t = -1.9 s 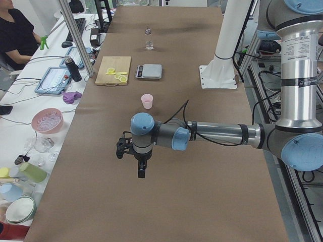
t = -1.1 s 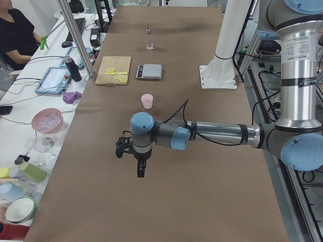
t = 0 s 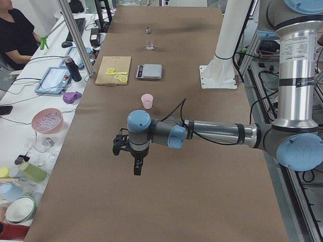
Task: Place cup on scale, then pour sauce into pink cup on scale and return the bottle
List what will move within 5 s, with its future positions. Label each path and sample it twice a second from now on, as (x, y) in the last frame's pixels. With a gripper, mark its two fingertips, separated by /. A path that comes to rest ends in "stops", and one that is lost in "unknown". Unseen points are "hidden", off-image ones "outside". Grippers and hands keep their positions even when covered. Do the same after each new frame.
pink plastic cup: (147, 101) (147, 101) (147, 101) (147, 101) (147, 101) (147, 101) (147, 101) (147, 101) (147, 101) (146, 99) (146, 95)
robot's left gripper: (139, 173)/(141, 156) (140, 175)/(143, 158) (142, 168)/(145, 151) (141, 162)/(143, 145) (135, 131)/(136, 115) (142, 107)/(141, 95) (146, 107)/(144, 95) (148, 107)/(147, 97) (149, 109)/(148, 100) (149, 105)/(149, 104) (147, 99)/(146, 98)

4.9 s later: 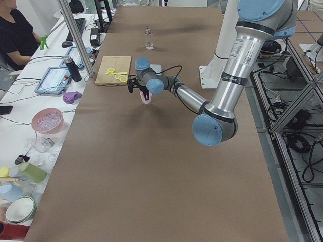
pink plastic cup: (146, 97) (147, 85) (148, 73) (149, 60) (151, 63) stops
robot's left gripper: (148, 100)/(147, 100) (144, 83)/(144, 82) (152, 65)/(152, 65) (151, 63)/(151, 63) (153, 66)/(153, 66) (155, 67)/(154, 67) (153, 68)/(151, 62) (153, 68)/(150, 59) (154, 71)/(150, 62) stops
robot's right gripper: (167, 5)/(168, 2) (167, 5)/(168, 2) (167, 5)/(167, 2) (167, 5)/(167, 2) (166, 5)/(167, 2) (166, 5)/(167, 2) (166, 5)/(167, 2) (164, 3)/outside (165, 5)/(163, 1) (164, 17)/(162, 13) (164, 28)/(162, 24)

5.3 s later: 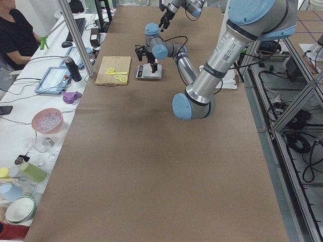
robot's left gripper: (153, 73)/(149, 64) (153, 73)/(149, 64) (153, 74)/(149, 65) (153, 75)/(149, 66) (153, 75)/(149, 66) (153, 75)/(149, 66) (153, 75)/(149, 66) (153, 76)/(149, 67) (153, 76)/(149, 67) (150, 77)/(147, 67) (145, 81)/(143, 71)
robot's right gripper: (161, 32)/(159, 28) (159, 34)/(157, 29) (155, 37)/(154, 32) (155, 40)/(152, 34) (153, 44)/(150, 39) (152, 44)/(149, 39) (151, 44)/(148, 38) (148, 44)/(146, 40) (143, 39)/(141, 36) (138, 35)/(136, 30) (140, 35)/(138, 27)

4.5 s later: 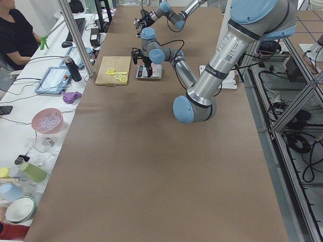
clear glass sauce bottle: (138, 30) (141, 31) (144, 31) (146, 33) (147, 36) (148, 37) (148, 39) stops
robot's left gripper: (150, 77)/(147, 67) (145, 81)/(143, 71) (144, 85)/(142, 75) (144, 86)/(142, 76) (144, 86)/(142, 77) (144, 87)/(142, 78) (144, 88)/(142, 78) (144, 89)/(142, 79) stops
robot's right gripper: (138, 35)/(136, 30) (140, 35)/(138, 27) (142, 37)/(139, 29) (145, 40)/(142, 33) (145, 39)/(142, 31) (146, 40)/(143, 32) (146, 44)/(143, 37) stops

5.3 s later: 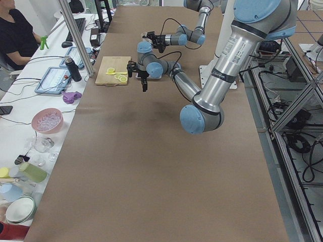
clear glass sauce bottle: (147, 41) (147, 40) (145, 37) (144, 33) (142, 31) (142, 33) (141, 36) (141, 37) (143, 38) stops
robot's right gripper: (145, 44)/(143, 37) (145, 47)/(143, 39) (144, 41)/(142, 34) (143, 38)/(142, 32) (141, 37)/(141, 33) (141, 40)/(141, 36) (142, 42)/(141, 37) (141, 45)/(141, 39) (141, 46)/(142, 40) (146, 42)/(146, 36) (154, 34)/(153, 29)

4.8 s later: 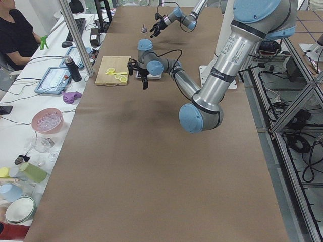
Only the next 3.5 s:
robot's left gripper: (145, 89)/(143, 79) (145, 89)/(143, 79) (145, 89)/(143, 79) (136, 91)/(135, 80) (118, 118)/(120, 106) (126, 157)/(130, 142) (132, 166)/(135, 149) (137, 171)/(139, 154)
robot's right gripper: (150, 38)/(150, 33) (160, 28)/(159, 23) (161, 15)/(159, 12) (157, 5)/(156, 2) (156, 5)/(157, 1) (159, 7)/(160, 3) (161, 9)/(163, 5) (161, 9)/(163, 5)

